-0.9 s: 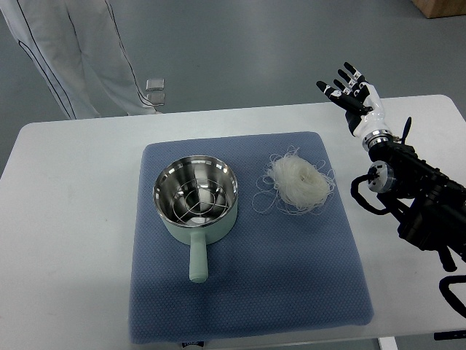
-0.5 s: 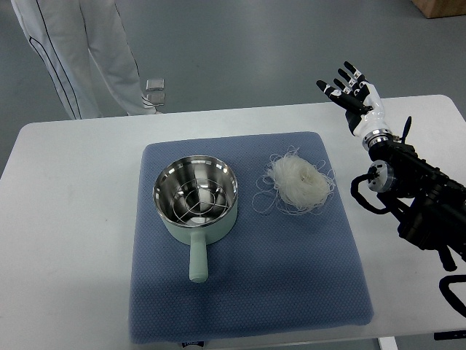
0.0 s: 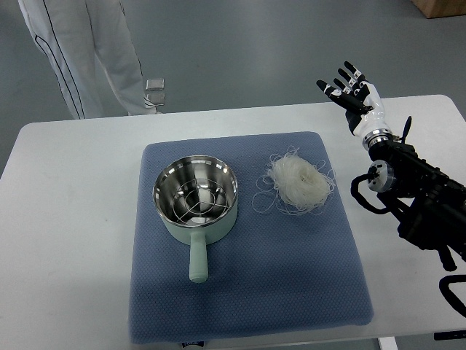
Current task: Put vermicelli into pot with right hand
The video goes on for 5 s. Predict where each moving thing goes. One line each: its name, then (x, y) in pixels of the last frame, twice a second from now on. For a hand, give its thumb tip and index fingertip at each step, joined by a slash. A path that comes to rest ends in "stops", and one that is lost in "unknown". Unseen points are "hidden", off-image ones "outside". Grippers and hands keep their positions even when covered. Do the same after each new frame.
white vermicelli bundle: (299, 182) (299, 182) (299, 182) (299, 182) (299, 182) (298, 182) (298, 182) (298, 182) (296, 184) (293, 171) (295, 144)
five-fingered robot hand: (318, 83)/(346, 63) (319, 81)/(347, 61) (313, 99)/(328, 59) (313, 137)/(303, 82) (313, 183)/(284, 137) (312, 209)/(273, 168) (310, 206)/(275, 165) (308, 203)/(277, 161) (302, 190)/(284, 173) (294, 169)/(280, 151) (296, 141)/(281, 123)

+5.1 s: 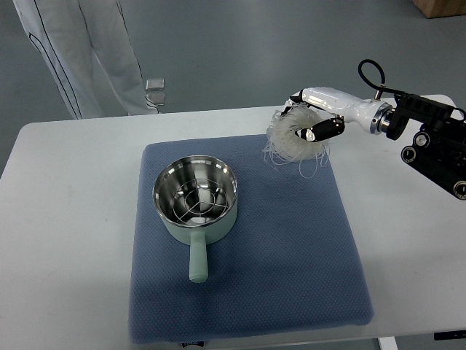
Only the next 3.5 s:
white vermicelli bundle: (295, 136) (253, 121) (207, 139) (195, 162) (196, 179) (197, 194) stops
five-fingered robot hand: (297, 133)/(282, 114) (254, 118)/(238, 97) (210, 136)/(191, 114) (201, 144)/(183, 115) (205, 128)/(190, 83) (214, 110)/(205, 53) (278, 90)/(294, 53) (292, 96)/(309, 66)

